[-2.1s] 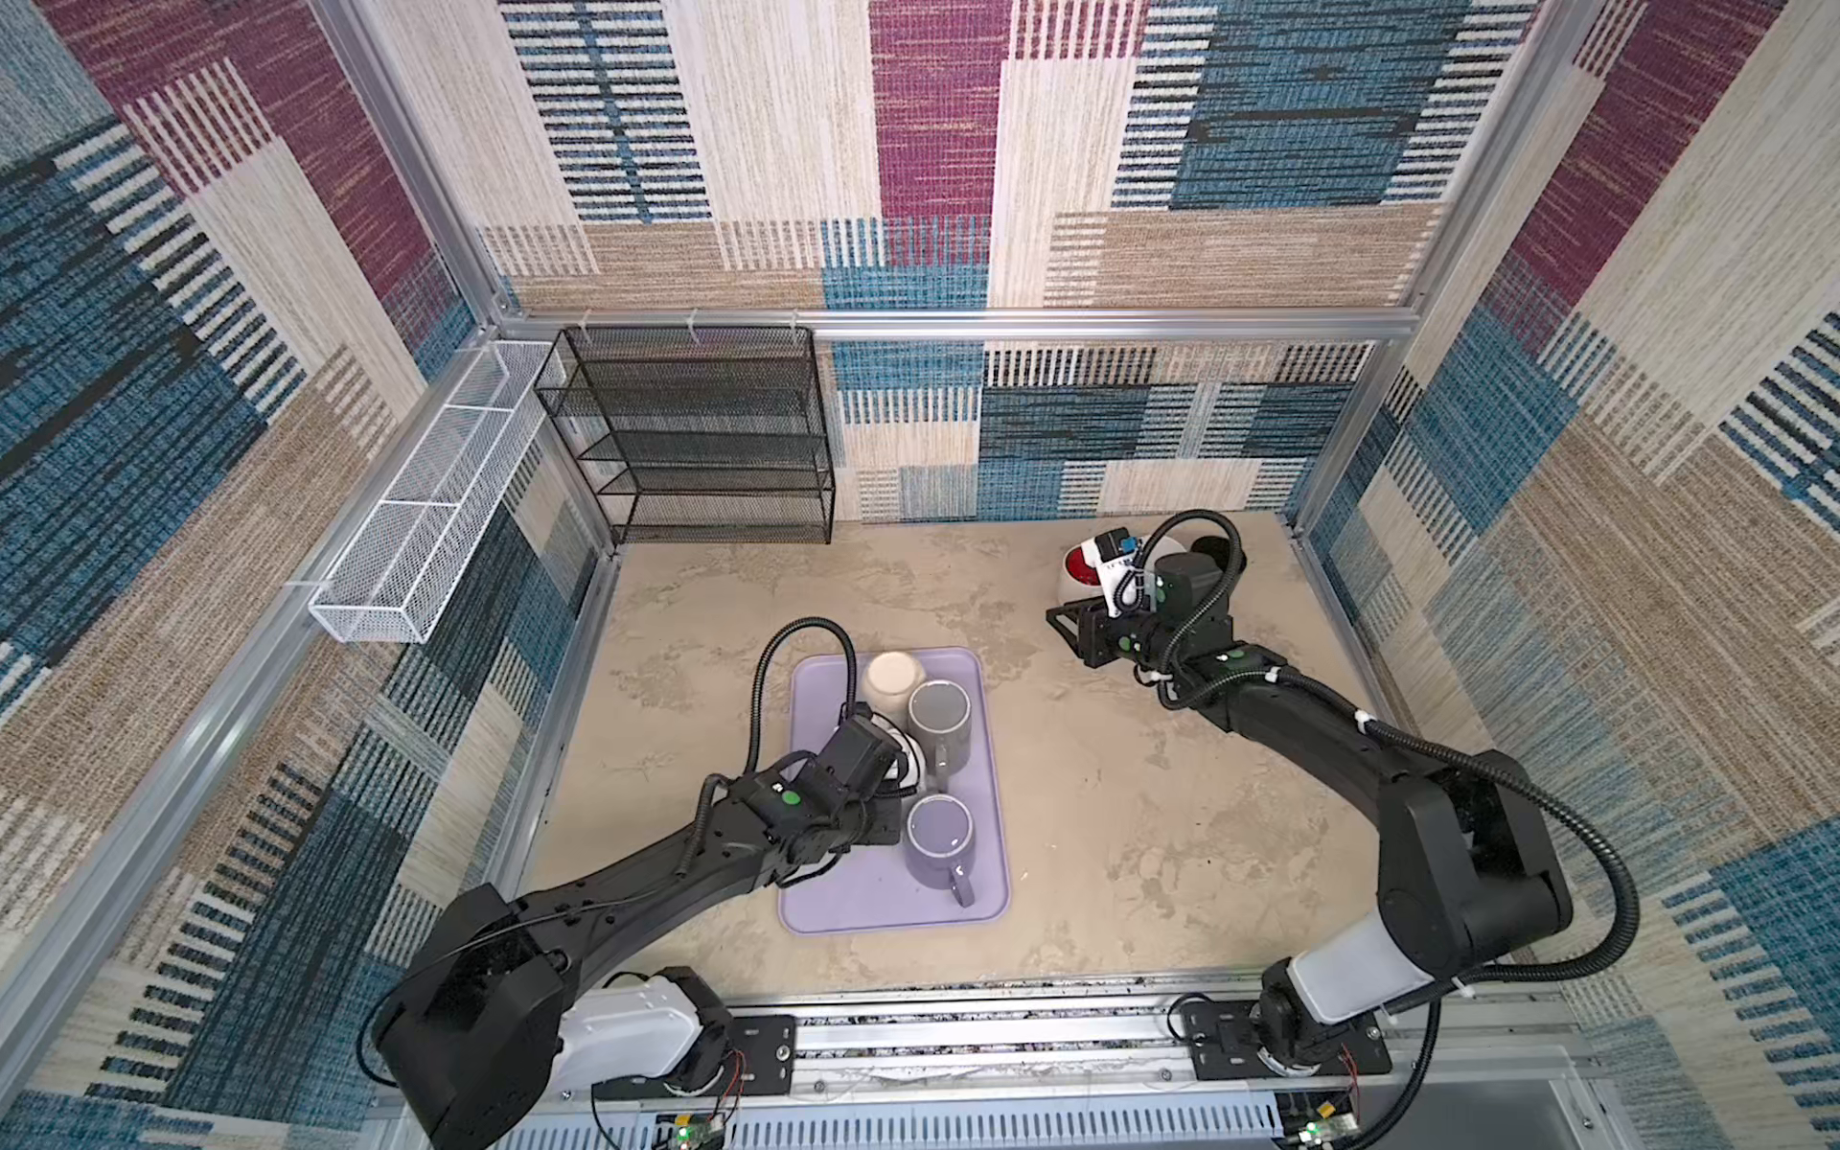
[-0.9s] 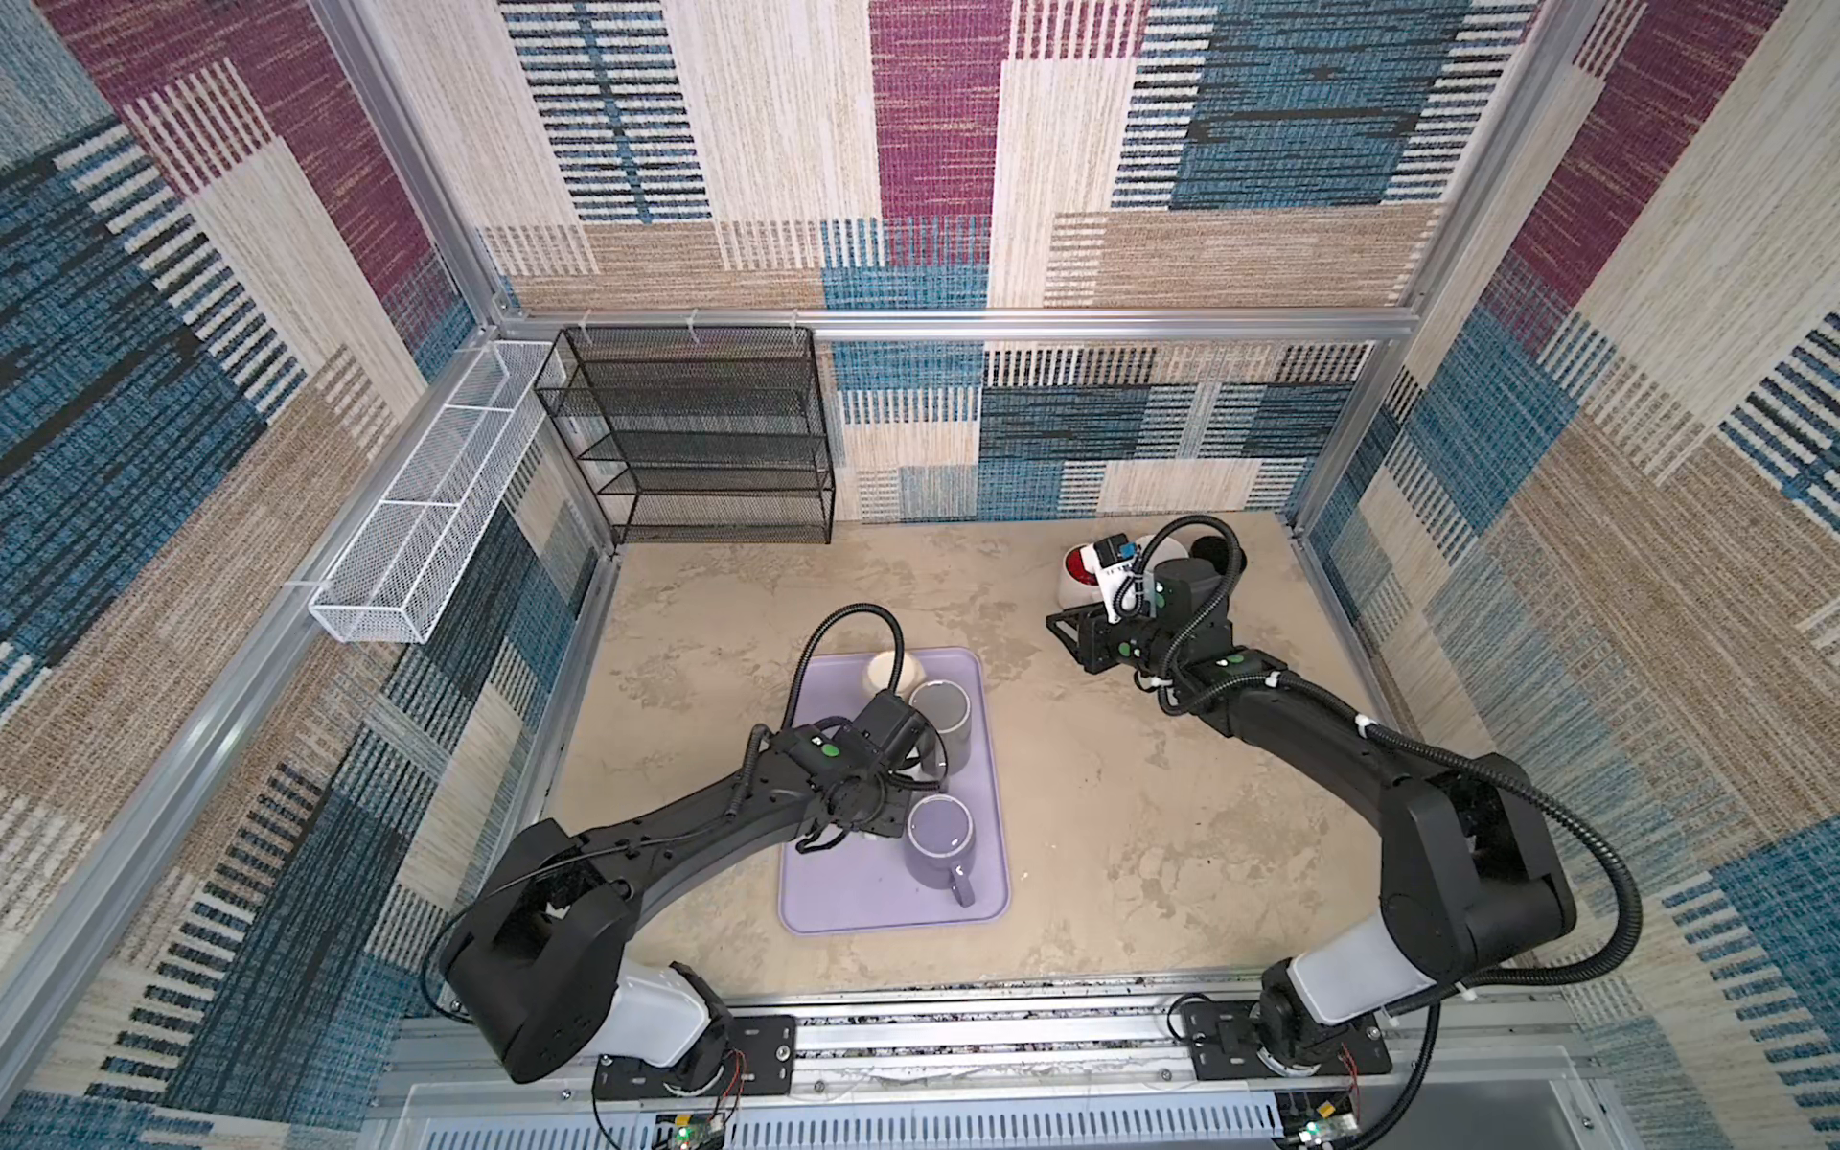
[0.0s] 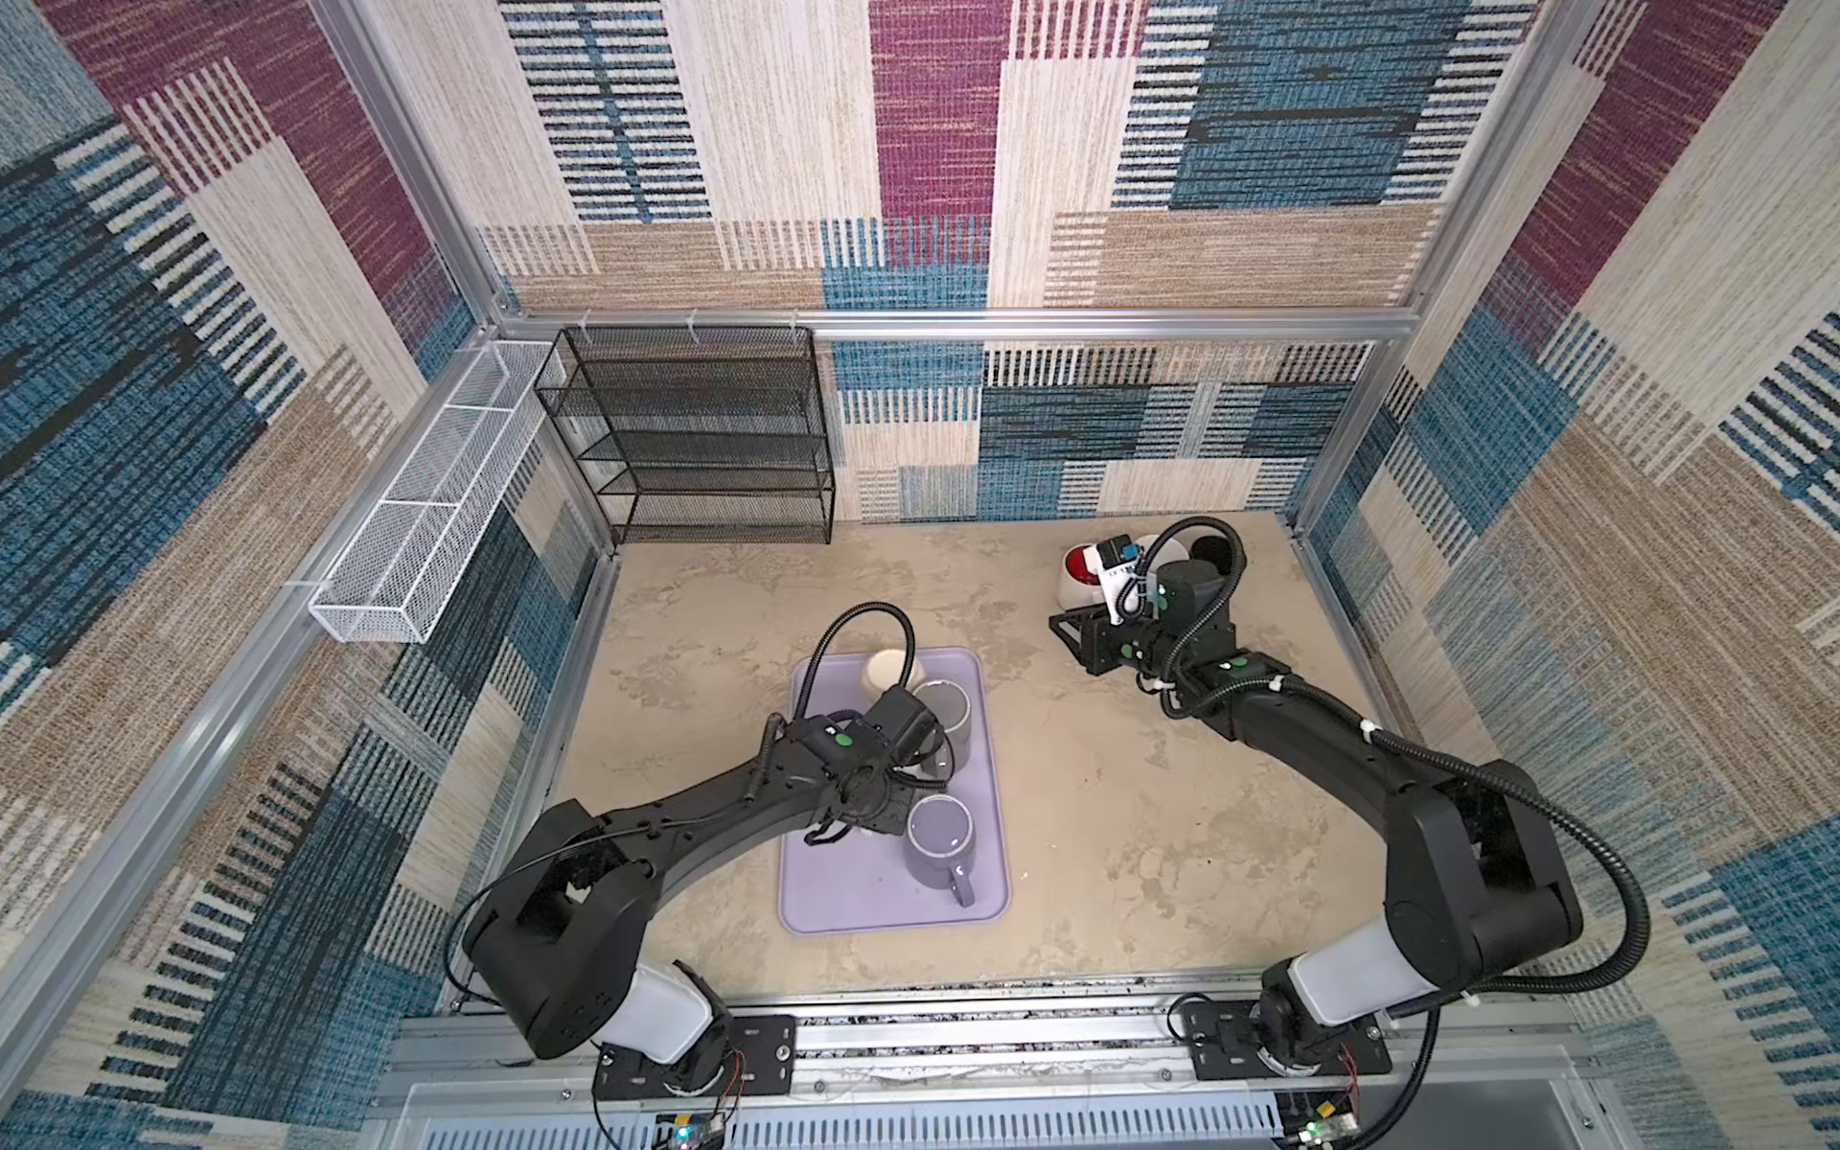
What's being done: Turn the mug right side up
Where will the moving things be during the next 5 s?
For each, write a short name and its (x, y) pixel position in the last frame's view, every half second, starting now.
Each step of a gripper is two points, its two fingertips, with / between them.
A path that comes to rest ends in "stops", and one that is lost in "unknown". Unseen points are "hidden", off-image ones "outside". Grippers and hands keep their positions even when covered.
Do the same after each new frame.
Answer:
white mug with lettering: (888, 759) (888, 759) (888, 759) (878, 755) (868, 747) (863, 731) (864, 703) (865, 675) (871, 647) (872, 615) (877, 604)
robot's left gripper: (867, 801)/(884, 806) (864, 800)/(878, 805) (859, 793)/(870, 797) (846, 788)/(857, 791) (831, 797)/(842, 799) (837, 772)/(848, 774) (843, 749)/(853, 750) (852, 719)/(861, 720) (862, 687)/(871, 688) (868, 655)/(876, 657) (880, 646)/(887, 649)
robot's right gripper: (1050, 622)/(1065, 617) (1049, 622)/(1064, 617) (1042, 623)/(1057, 617) (1020, 636)/(1034, 630) (1016, 641)/(1030, 635) (1014, 644)/(1029, 637) (1009, 644)/(1022, 637) (994, 655)/(1005, 649) (978, 668)/(987, 660) (963, 665)/(968, 653) (940, 666)/(942, 644)

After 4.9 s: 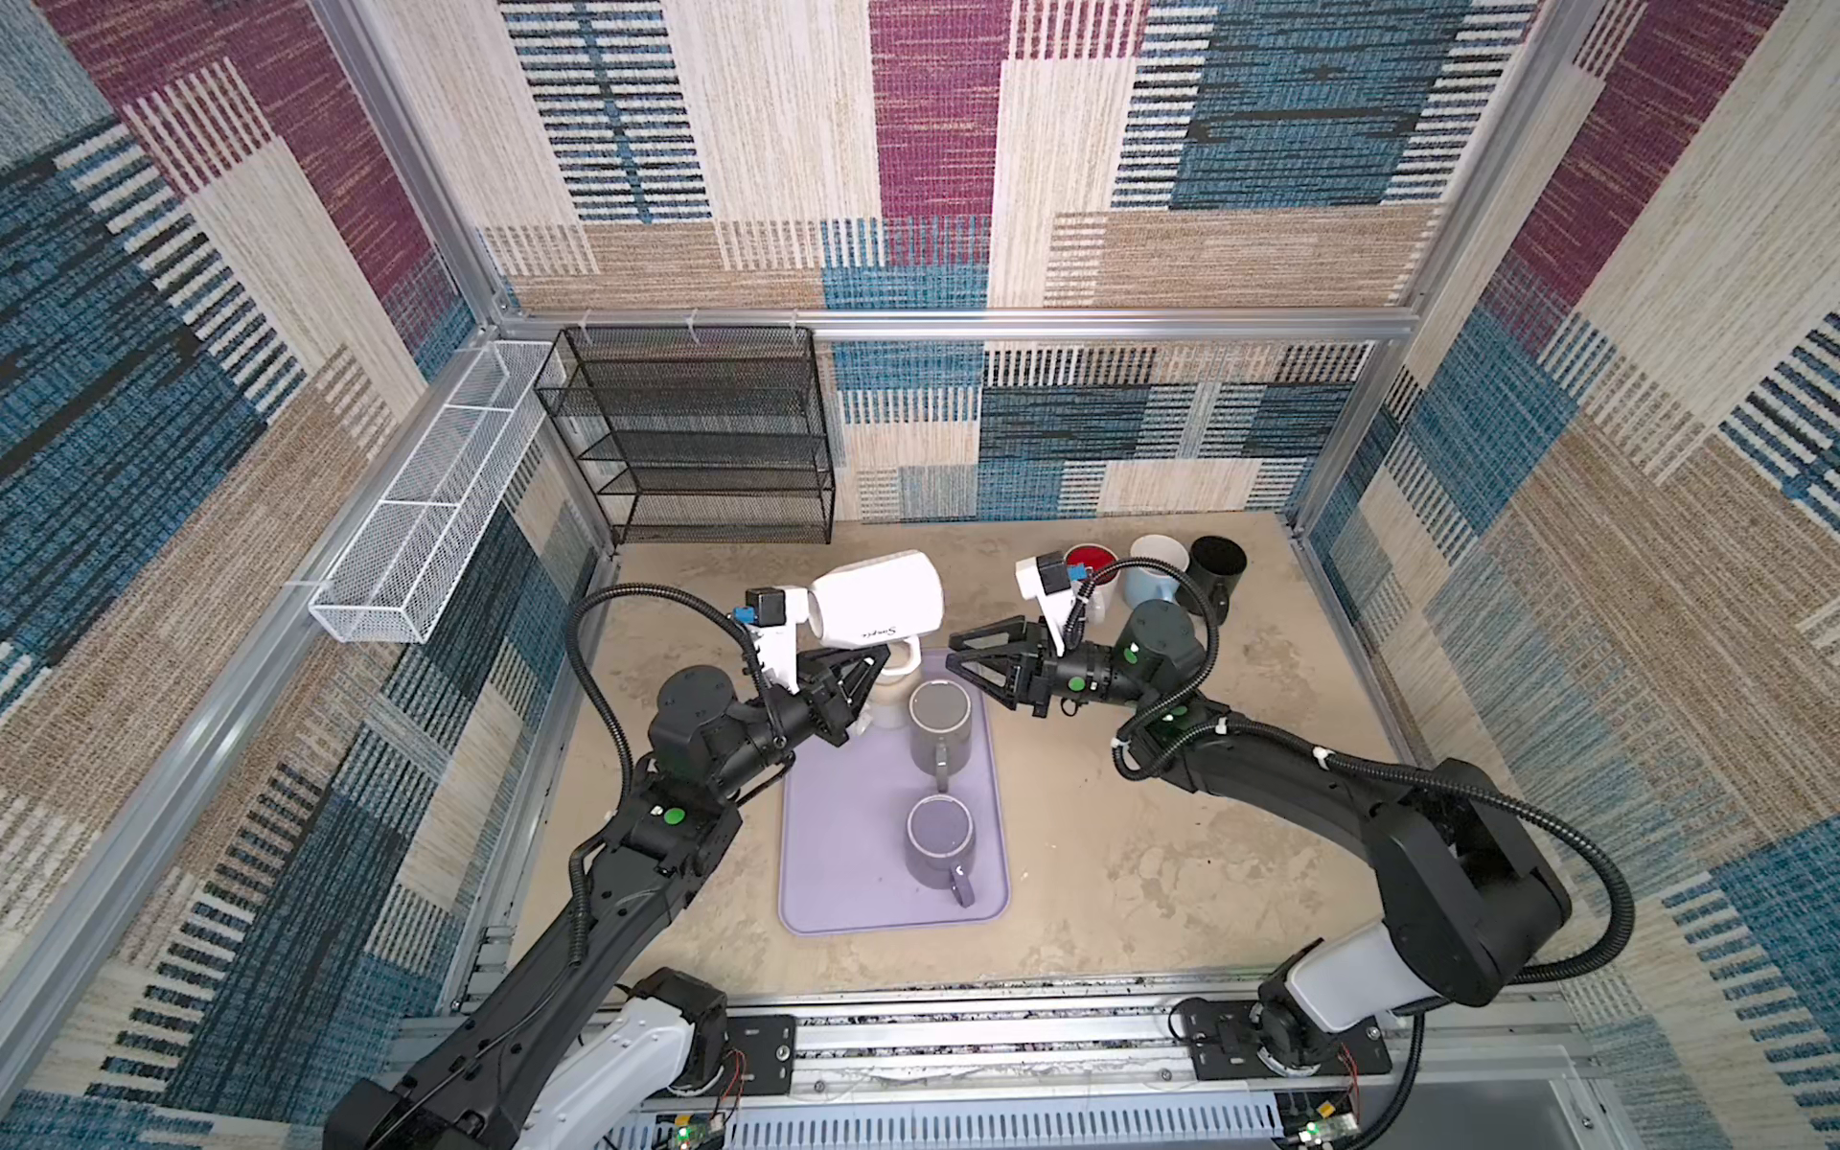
white mug with lettering: (877, 604) (880, 604) (878, 602) (878, 601) (880, 598) (877, 595) (875, 597) (876, 595) (879, 590) (886, 585) (903, 560)
robot's right gripper: (947, 661)/(950, 643) (922, 666)/(922, 641) (915, 662)/(912, 638) (915, 656)/(910, 637) (911, 644)/(908, 637) (908, 645)/(905, 639) (908, 645)/(906, 639) (911, 641)/(910, 636) (914, 637)/(914, 632) (919, 632)/(920, 627) (931, 607)/(935, 602)

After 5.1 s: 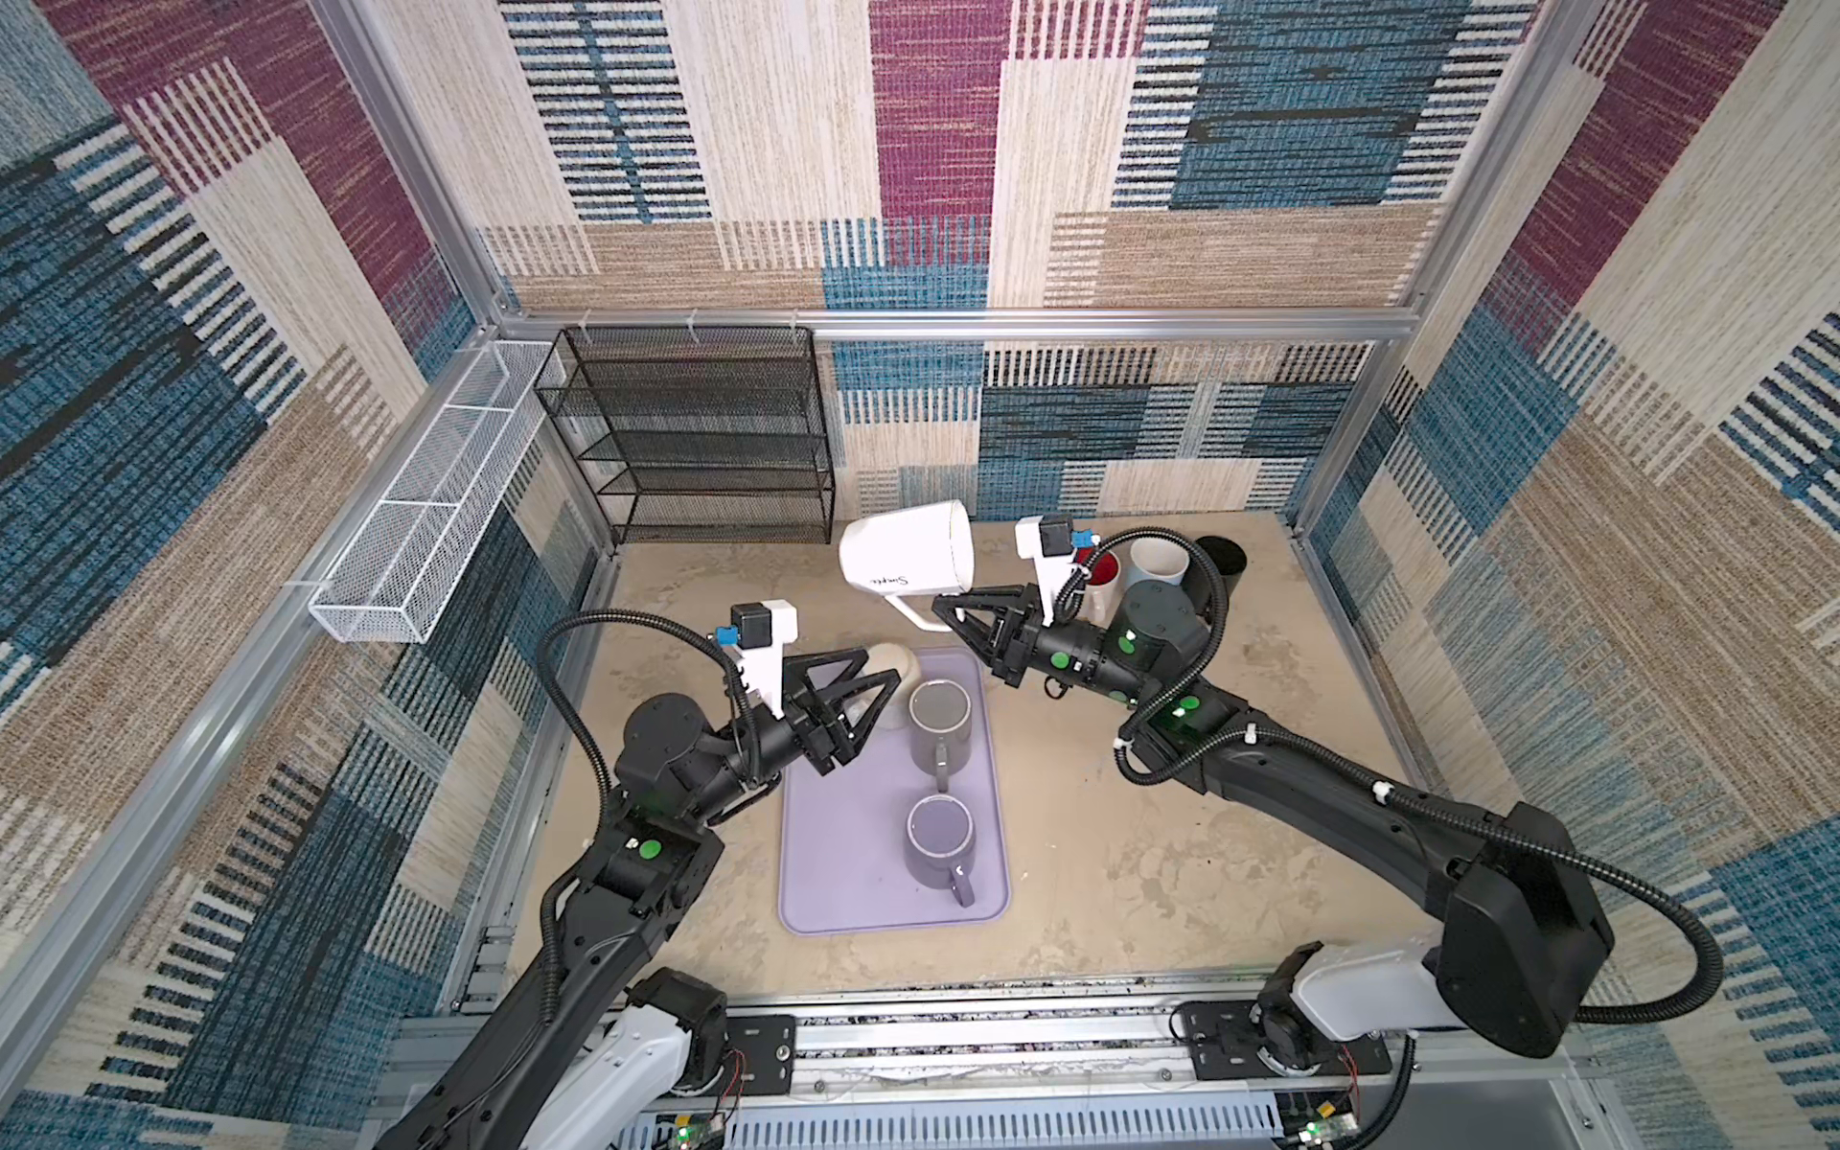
white mug with lettering: (909, 552) (962, 522) (996, 518) (1009, 530) (1016, 543) (1023, 554) (1027, 563) stops
robot's left gripper: (866, 653)/(895, 675) (852, 666)/(887, 688) (849, 674)/(884, 696) (843, 679)/(878, 702) stops
robot's right gripper: (937, 601)/(941, 596) (983, 575)/(990, 571) (1005, 558)/(1014, 556) (1014, 561)/(1024, 560) (1023, 579)/(1033, 578) (1027, 580)/(1038, 579) (1030, 585)/(1040, 583) (1030, 590)/(1040, 588) (1031, 593)/(1041, 591) (1029, 595)/(1048, 592) (1029, 585)/(1057, 581)

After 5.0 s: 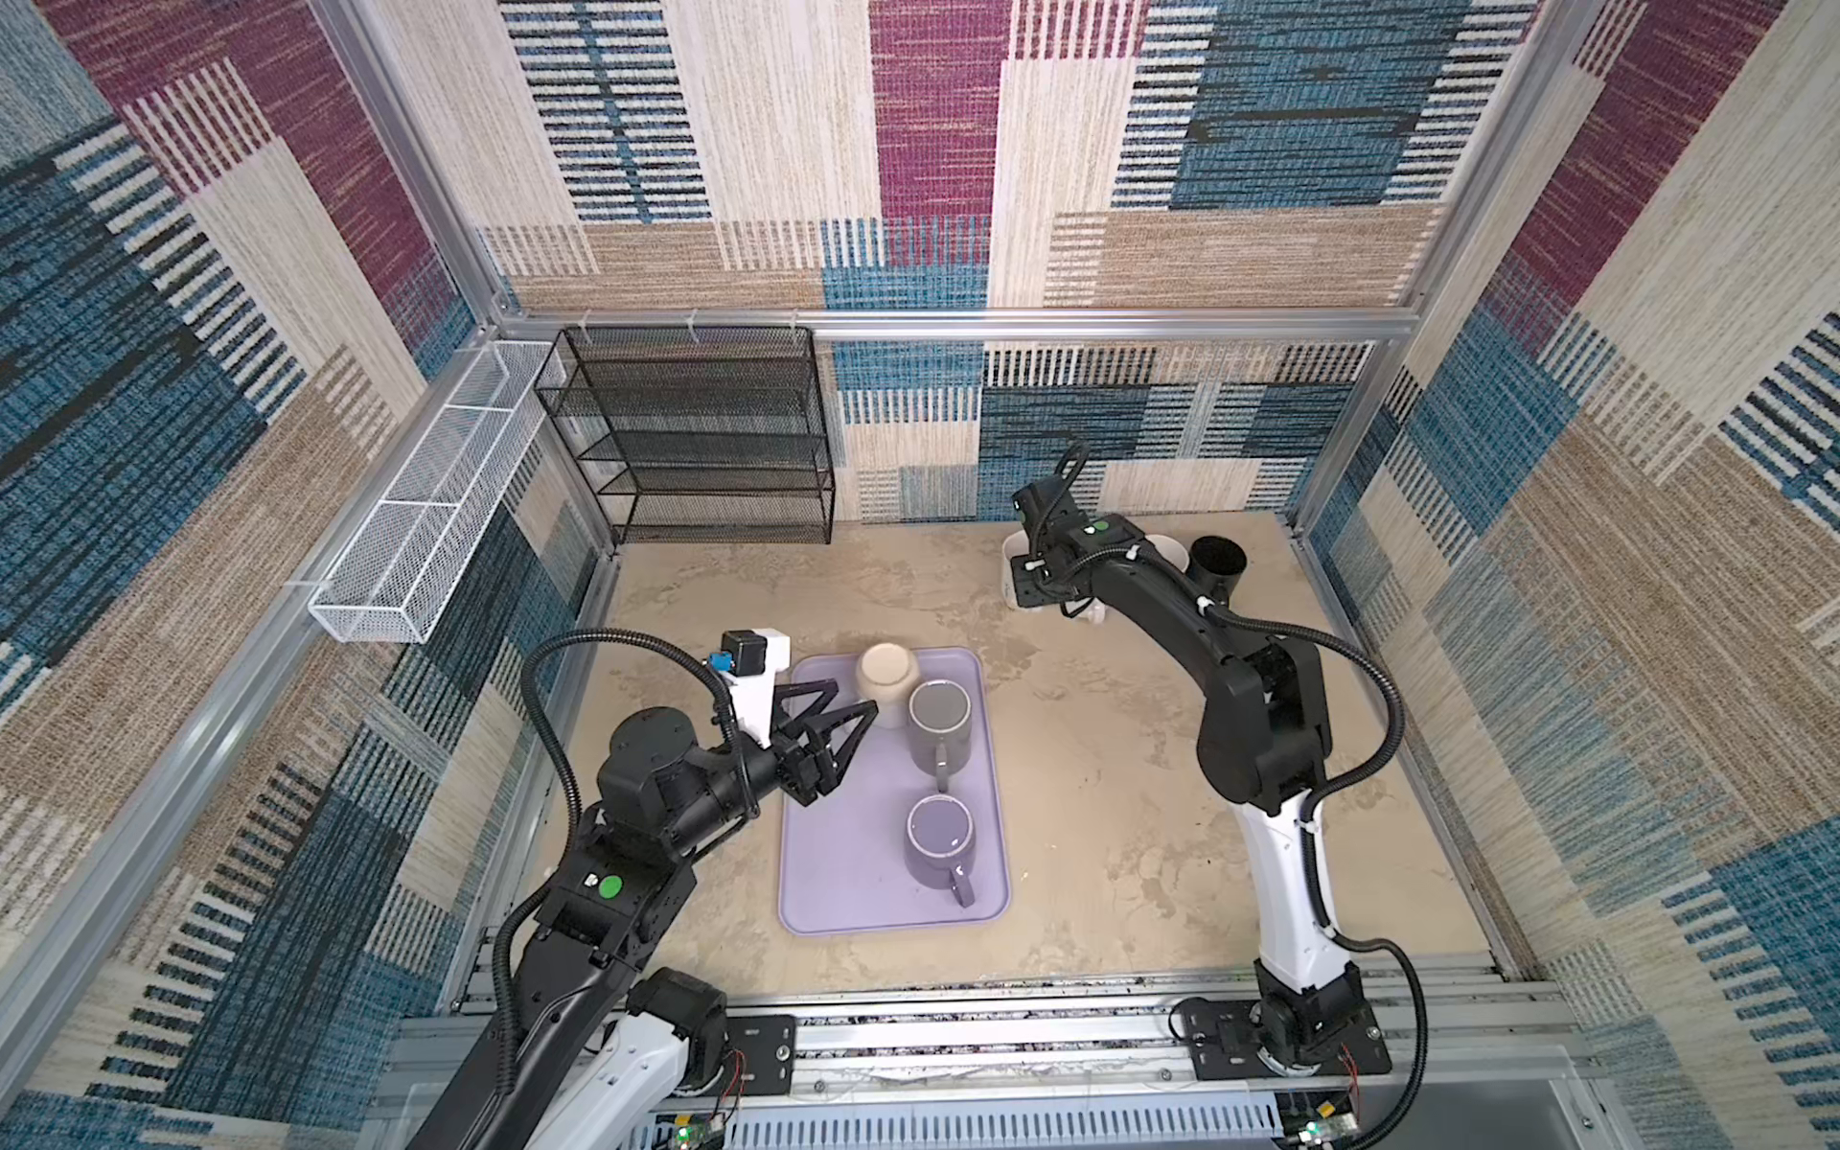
robot's left gripper: (838, 685)/(874, 706) (827, 683)/(867, 700) (826, 685)/(866, 699) (819, 704)/(862, 707) (810, 723)/(854, 724) (819, 723)/(859, 726) (828, 719)/(865, 725) (837, 718)/(869, 724) (850, 716)/(874, 721) stops
robot's right gripper: (1030, 587)/(1056, 583) (1028, 563)/(1064, 557) (1020, 561)/(1057, 551) (1016, 570)/(1050, 558) (1015, 602)/(1048, 591) (1020, 623)/(1052, 612) (1023, 638)/(1054, 628) stops

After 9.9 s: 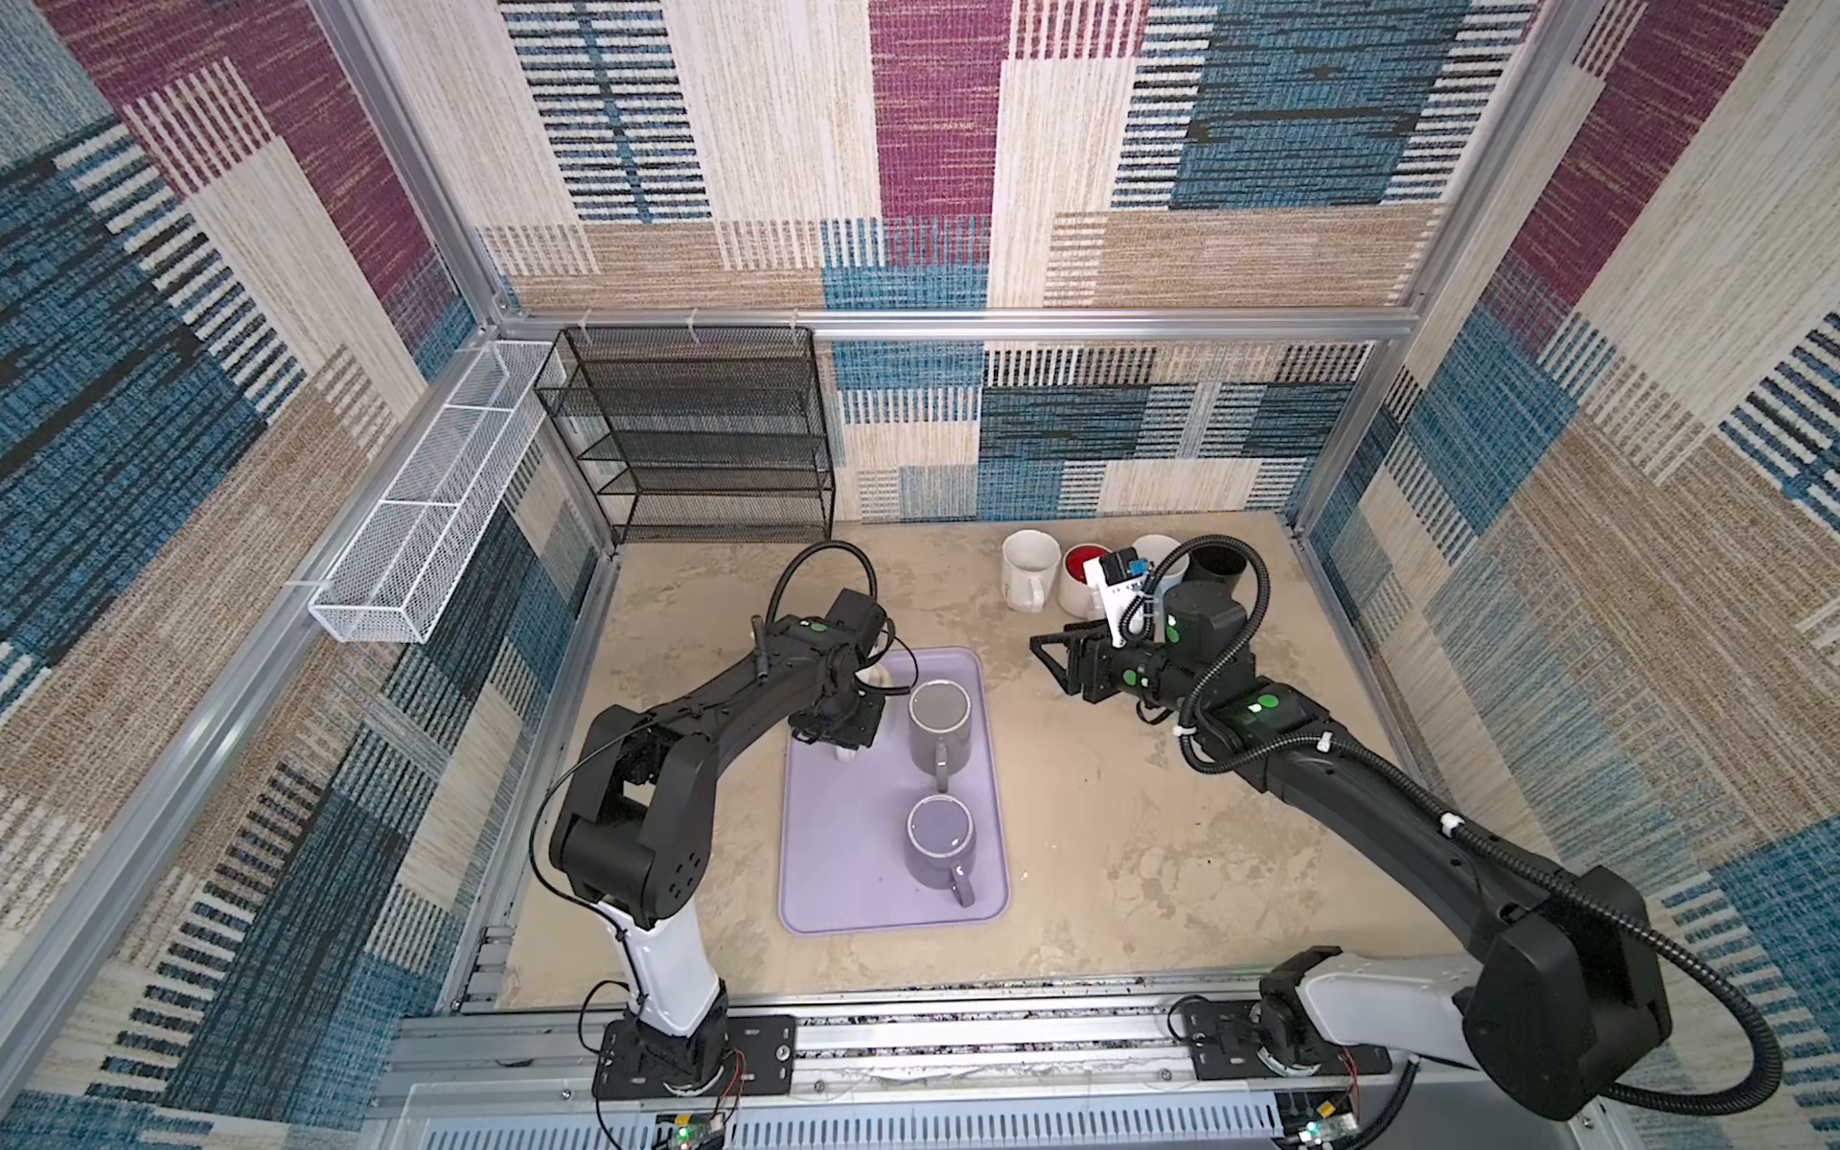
cream mug: (865, 696) (865, 693) (858, 688) (852, 671) (851, 639) (867, 619) (884, 609) (895, 607) stops
robot's left gripper: (839, 735)/(855, 739) (846, 737)/(851, 738) (836, 740)/(845, 742) (832, 720)/(841, 721) (836, 686)/(845, 687) (863, 669)/(871, 670) (891, 663)/(897, 665) (905, 663)/(909, 666) (911, 667)/(914, 672) stops
robot's right gripper: (1032, 643)/(1063, 632) (1032, 644)/(1064, 633) (1030, 654)/(1060, 644) (1017, 662)/(1045, 652) (990, 676)/(1014, 662) (970, 678)/(989, 663) (955, 681)/(966, 665) (940, 684)/(944, 666) (933, 675)/(933, 658) (925, 673)/(924, 659) (921, 667)/(920, 663)

